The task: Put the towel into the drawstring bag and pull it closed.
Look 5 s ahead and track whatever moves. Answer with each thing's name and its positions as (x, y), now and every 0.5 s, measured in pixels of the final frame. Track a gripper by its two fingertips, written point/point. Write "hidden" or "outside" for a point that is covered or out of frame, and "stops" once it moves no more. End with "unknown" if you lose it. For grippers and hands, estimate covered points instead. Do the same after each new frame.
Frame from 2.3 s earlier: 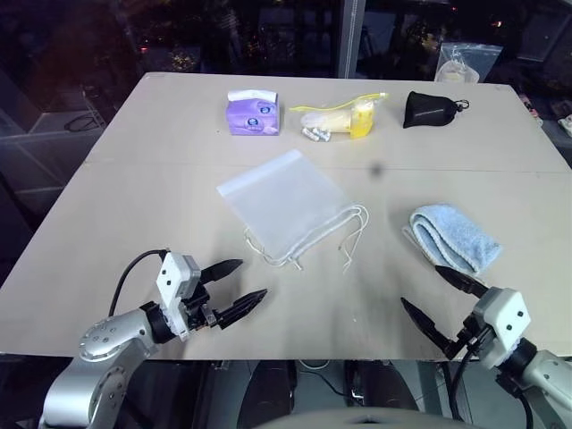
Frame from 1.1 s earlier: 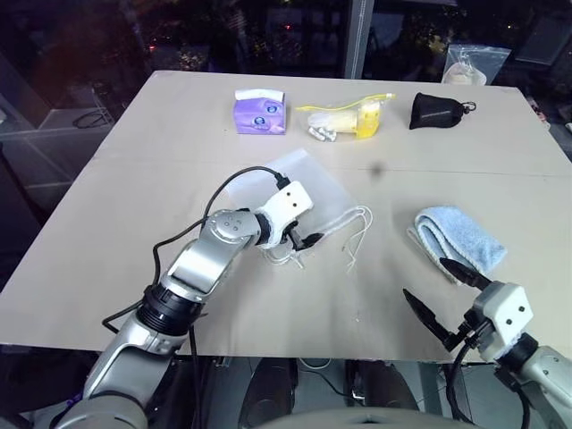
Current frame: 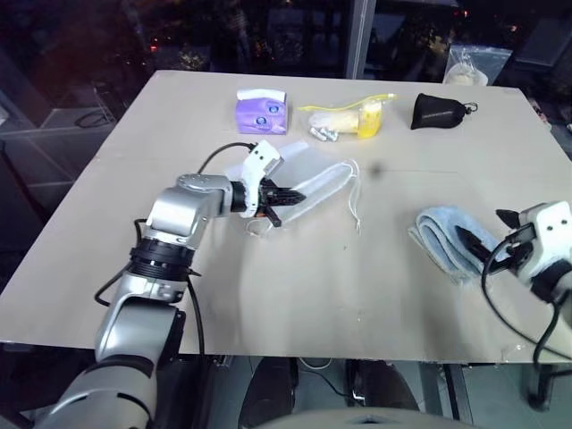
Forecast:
white translucent drawstring bag: (293, 183) (297, 185) (303, 189) (302, 196) (300, 199) (298, 202) (297, 197) (294, 178) (289, 156) (285, 159) (301, 167)
light blue towel: (457, 242) (417, 234) (368, 222) (341, 224) (335, 221) (329, 218) (326, 233) (326, 234) (326, 230) (322, 221) (341, 218)
left gripper: (304, 196)/(307, 198) (316, 200)/(318, 202) (326, 207)/(328, 209) (330, 211)/(332, 214) (325, 216)/(327, 218) (320, 220)/(322, 223) (321, 225)/(323, 228) (323, 227)/(325, 229) (319, 222)/(320, 224) (322, 220)/(324, 222) (331, 225)/(332, 227)
right gripper: (455, 226)/(496, 211) (424, 218)/(452, 207) (371, 212)/(385, 203) (339, 223)/(346, 213) (336, 217)/(343, 208) (332, 211)/(341, 203) (329, 226)/(337, 219) (328, 223)/(334, 217) (328, 217)/(332, 212) (322, 213)/(326, 208) (346, 210)/(351, 206)

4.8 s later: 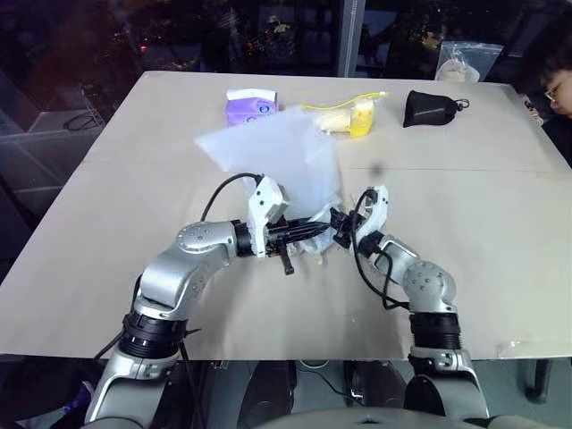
white translucent drawstring bag: (284, 165) (303, 171) (286, 183) (279, 188) (279, 178) (280, 166) (272, 172) (263, 170) (260, 172) (256, 172) (254, 173)
light blue towel: (320, 219) (342, 214) (318, 206) (312, 214) (307, 201) (309, 197) (301, 197) (300, 198) (297, 196) (293, 193) (291, 194)
left gripper: (328, 223)/(330, 225) (330, 224)/(331, 226) (323, 219)/(325, 222) (315, 211)/(317, 213) (320, 218)/(322, 220) (330, 223)/(332, 225) (319, 204)/(321, 206) (307, 189)/(308, 191) (301, 182)/(303, 184) (282, 197)/(287, 204) (267, 239)/(276, 253)
right gripper: (318, 213)/(322, 207) (349, 209)/(354, 206) (321, 210)/(326, 206) (310, 226)/(331, 210) (311, 215)/(320, 206) (320, 204)/(325, 197) (312, 207)/(322, 196) (316, 206)/(332, 189) (332, 187)/(338, 180) (338, 178)/(342, 175) (337, 177)/(341, 174)

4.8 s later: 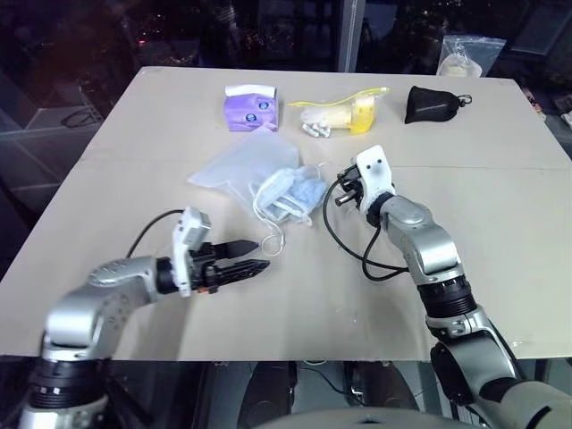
white translucent drawstring bag: (254, 173) (255, 173) (269, 168) (271, 120) (293, 102) (307, 96) (316, 116) (313, 136) (316, 133) (327, 136) (328, 169)
light blue towel: (290, 194) (291, 194) (284, 178) (270, 103) (291, 90) (302, 87) (312, 107) (316, 141) (318, 142) (329, 144) (329, 171)
left gripper: (259, 244)/(271, 263) (283, 228)/(287, 232) (204, 179)/(207, 180) (132, 71)/(135, 73) (150, 52)/(153, 54) (149, 37)/(152, 39) (169, 47)/(173, 49) (188, 70)/(191, 72) (168, 58)/(171, 59) (143, 74)/(146, 75) (166, 126)/(172, 131)
right gripper: (338, 177)/(341, 174) (336, 177)/(340, 174) (349, 132)/(353, 129) (412, 54)/(416, 51) (442, 45)/(446, 43) (468, 11)/(472, 9) (475, 25)/(479, 23) (461, 66)/(466, 64) (496, 49)/(501, 47) (530, 83)/(534, 81) (514, 166)/(520, 159)

